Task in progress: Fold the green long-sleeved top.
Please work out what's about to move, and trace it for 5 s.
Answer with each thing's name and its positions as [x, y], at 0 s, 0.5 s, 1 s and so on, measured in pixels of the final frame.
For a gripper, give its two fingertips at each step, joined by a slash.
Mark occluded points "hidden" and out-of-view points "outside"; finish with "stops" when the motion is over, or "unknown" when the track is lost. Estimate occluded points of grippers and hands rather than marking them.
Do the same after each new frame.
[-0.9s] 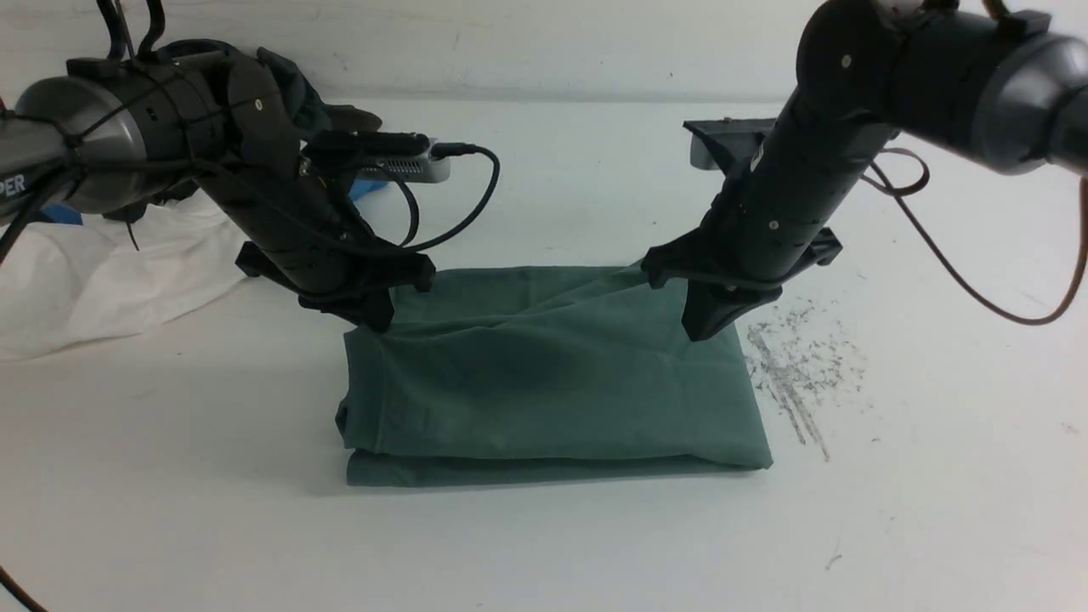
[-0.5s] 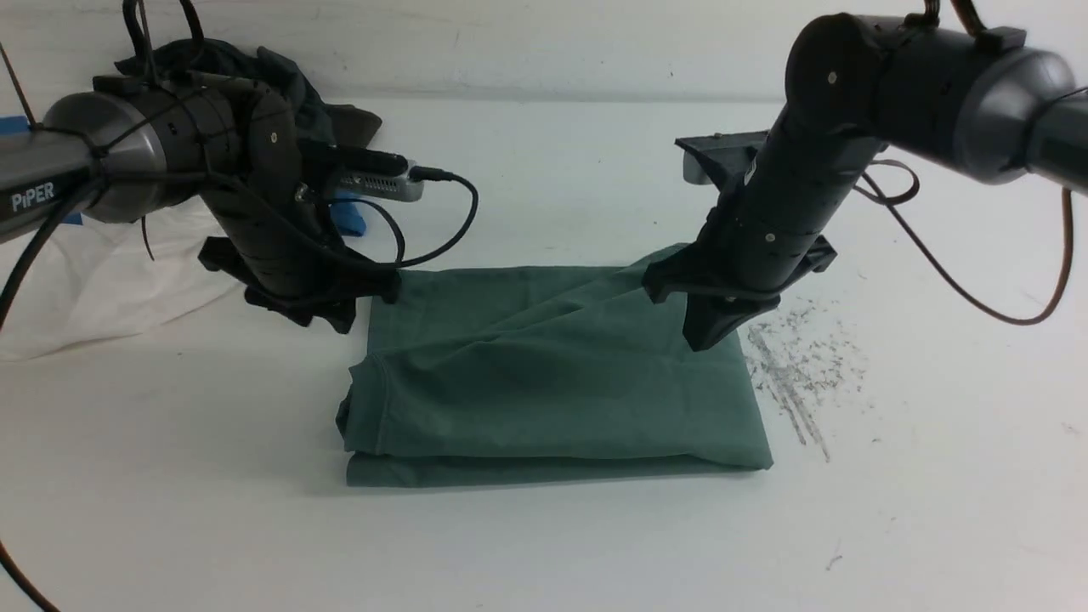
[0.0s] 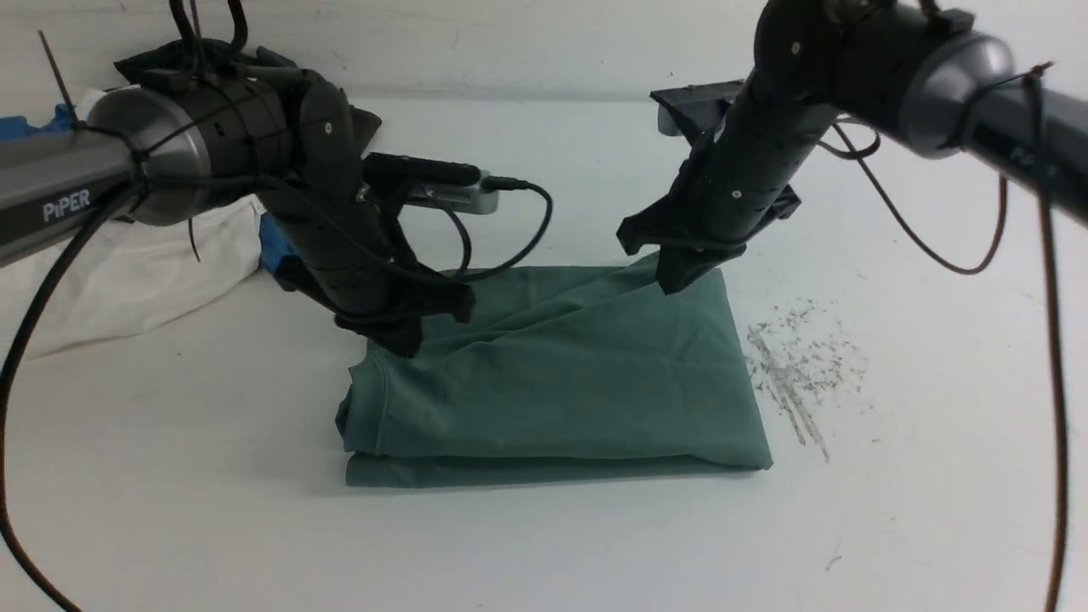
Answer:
robot's left gripper: [414, 348]/[415, 348] [420, 391]/[421, 391] [392, 337]/[392, 337] [290, 350]/[291, 350] [181, 474]/[182, 474] [143, 503]/[144, 504] [52, 549]/[52, 549] outside outside [11, 583]/[11, 583] [44, 609]/[44, 609]
robot's right gripper: [663, 283]/[663, 283] [641, 314]/[641, 314] [691, 177]/[691, 177] [952, 58]/[952, 58] outside outside outside stops

